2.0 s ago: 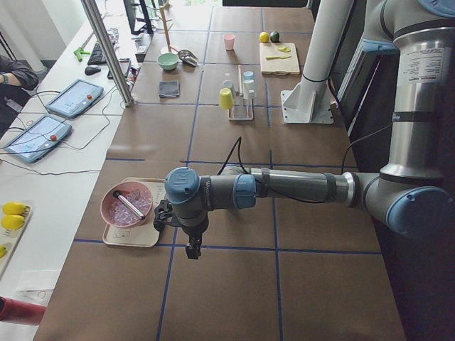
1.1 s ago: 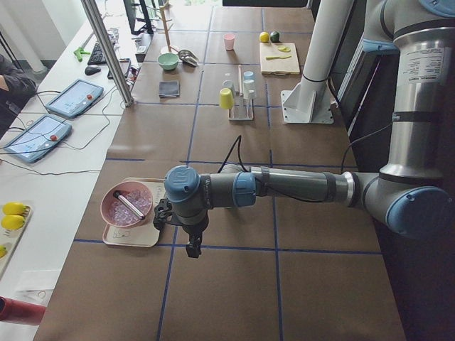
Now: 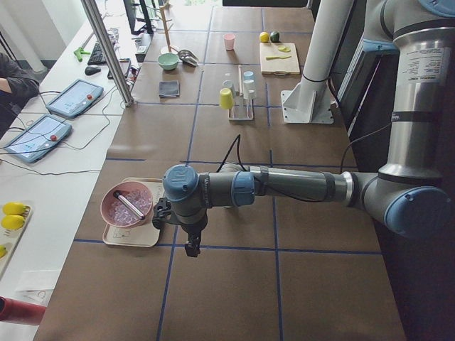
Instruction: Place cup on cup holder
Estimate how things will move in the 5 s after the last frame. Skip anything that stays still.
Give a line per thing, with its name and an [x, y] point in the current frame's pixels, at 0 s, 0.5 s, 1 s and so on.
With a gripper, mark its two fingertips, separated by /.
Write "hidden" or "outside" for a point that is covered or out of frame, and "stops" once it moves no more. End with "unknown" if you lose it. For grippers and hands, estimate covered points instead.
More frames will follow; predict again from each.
robot's left gripper: [198, 252]/[203, 226] [194, 243]/[200, 217] [182, 208]/[189, 185] [189, 185]/[199, 167] [197, 187]/[206, 171] [207, 194]/[215, 177] [215, 199]/[222, 183] [224, 205]/[230, 188] [230, 207]/[235, 191] [234, 209]/[239, 193] [235, 206]/[239, 194]
robot's right gripper: outside [232, 0]/outside [233, 0]/outside [233, 4]/outside [234, 4]/outside [234, 3]/outside [234, 3]/outside [234, 3]/outside [232, 4]/outside [224, 15]/[221, 9] [218, 24]/[214, 17]

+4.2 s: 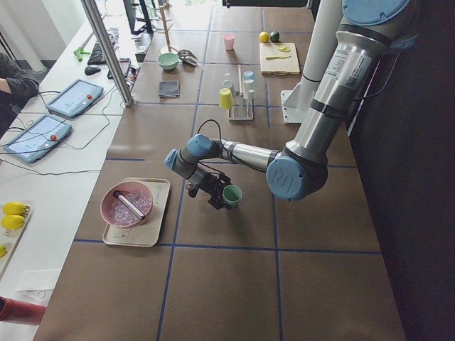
green cup: [231, 196] [233, 196] [230, 191] [223, 176] [214, 155] [205, 133] [208, 115] [213, 99] [219, 89] [228, 83] [237, 78]
robot's left gripper: [232, 209]/[237, 192] [235, 208]/[240, 195] [234, 203]/[238, 191] [225, 189]/[230, 177] [214, 165]/[222, 155] [201, 143]/[211, 135] [197, 114]/[209, 108] [204, 100]/[217, 96] [209, 87]/[222, 86] [222, 71]/[234, 70] [239, 69]/[250, 66]
robot's right gripper: [229, 8]/[227, 3] [220, 19]/[217, 12] [217, 30]/[213, 22] [218, 39]/[213, 31] [225, 42]/[217, 36] [226, 42]/[217, 37] [226, 42]/[217, 37] [228, 43]/[219, 38] [232, 45]/[223, 40] stops

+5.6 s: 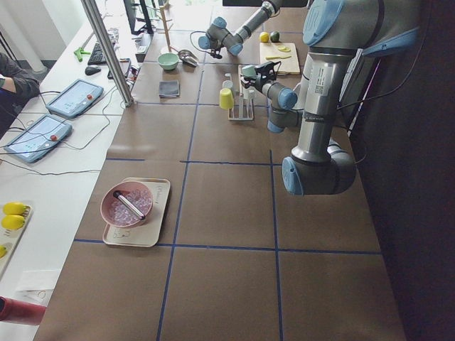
green cup: [249, 72] [248, 75] [249, 82] [249, 89] [249, 96] [250, 98] [250, 98] [250, 98] hidden hidden hidden
pink cup: hidden hidden hidden hidden [200, 54] [205, 57] [211, 60] [218, 63] [222, 66] [226, 69] [227, 72]
robot's left gripper: [241, 76]/[252, 72] [241, 78]/[251, 74] [242, 83]/[252, 78] [243, 84]/[253, 80] [242, 85]/[256, 79] [240, 82]/[255, 76] [230, 66]/[246, 61] [215, 70]/[230, 66] [201, 83]/[216, 80] [194, 105]/[210, 100] [195, 130]/[208, 121]
robot's right gripper: [237, 43]/[227, 40] [237, 42]/[227, 39] [234, 41]/[227, 38] [224, 41]/[217, 37] [210, 55]/[203, 51] [201, 59]/[193, 56] [209, 62]/[200, 61] [226, 68]/[215, 68] [228, 70]/[217, 70] stops

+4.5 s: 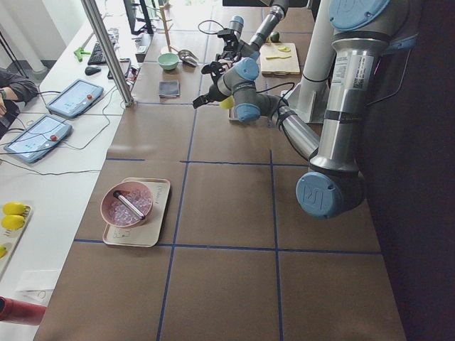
pink cup: [226, 69] [227, 72] [228, 75] [228, 78] stops
robot's left gripper: [194, 106]/[210, 101] [195, 131]/[209, 121] [200, 150]/[211, 137] [189, 171]/[198, 155] [190, 198]/[201, 179] [197, 225]/[206, 202] [205, 242]/[208, 216] [206, 244]/[207, 219] [201, 240]/[200, 214] [204, 239]/[205, 213] [206, 245]/[208, 219]
robot's right gripper: [230, 70]/[219, 71] [231, 70]/[220, 71] [231, 70]/[219, 71] [234, 67]/[219, 69] [228, 59]/[213, 60] [215, 48]/[203, 49] [206, 37]/[200, 37] [209, 24]/[210, 21] [221, 16]/[225, 12] [228, 8]/[230, 3] [232, 4]/outside

